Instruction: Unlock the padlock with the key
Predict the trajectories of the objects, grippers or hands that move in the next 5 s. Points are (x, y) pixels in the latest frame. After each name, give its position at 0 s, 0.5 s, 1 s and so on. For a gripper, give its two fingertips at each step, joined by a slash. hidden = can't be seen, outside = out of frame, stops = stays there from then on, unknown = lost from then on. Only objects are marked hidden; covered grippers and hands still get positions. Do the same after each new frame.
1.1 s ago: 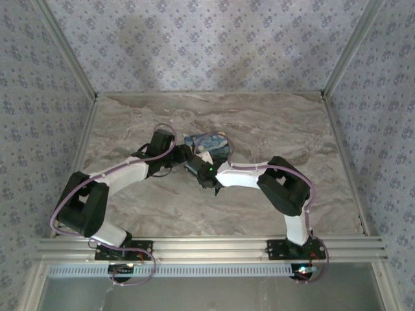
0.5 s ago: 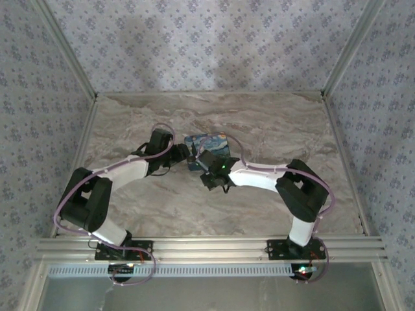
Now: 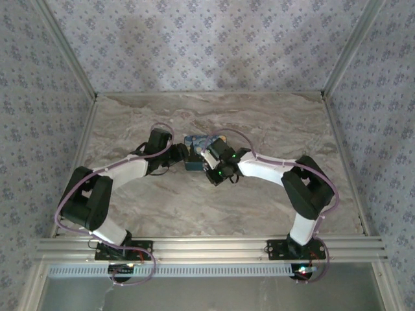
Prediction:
small blue padlock: (206, 168) (206, 168) (205, 169) (205, 170) (202, 170) (198, 171) (194, 172) (196, 171) (210, 169) (236, 161) (256, 153)
robot's left gripper: (178, 157)/(186, 152) (179, 156)/(186, 151) (179, 156)/(186, 151) (178, 156)/(186, 151) (177, 155)/(185, 150) (177, 154)/(185, 149) (178, 154)/(186, 149) (174, 151)/(182, 146) (166, 158)/(174, 153) (160, 168)/(170, 162) (158, 171)/(168, 166)
robot's right gripper: (211, 178)/(213, 177) (209, 177)/(216, 172) (208, 181)/(215, 176) (212, 181)/(217, 177) (213, 176)/(213, 176) (207, 177)/(207, 177) (203, 175)/(203, 174) (201, 172)/(201, 172) (214, 167)/(214, 167) (246, 157)/(246, 157) (263, 155)/(263, 155)

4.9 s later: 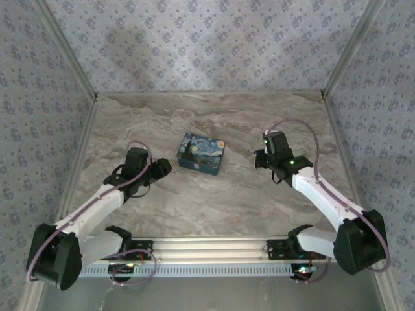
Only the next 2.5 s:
small blue padlock: (256, 152) (256, 160) stops
robot's left gripper: (158, 171)/(168, 166) (158, 172)/(168, 167) (158, 172)/(168, 166) (144, 163)/(164, 153) (116, 152)/(139, 148) (116, 153)/(138, 150)
robot's right gripper: (262, 155)/(263, 155) (261, 158)/(261, 158) (259, 162)/(267, 163) (260, 150)/(283, 154) (283, 141)/(307, 146) (285, 149)/(308, 153)

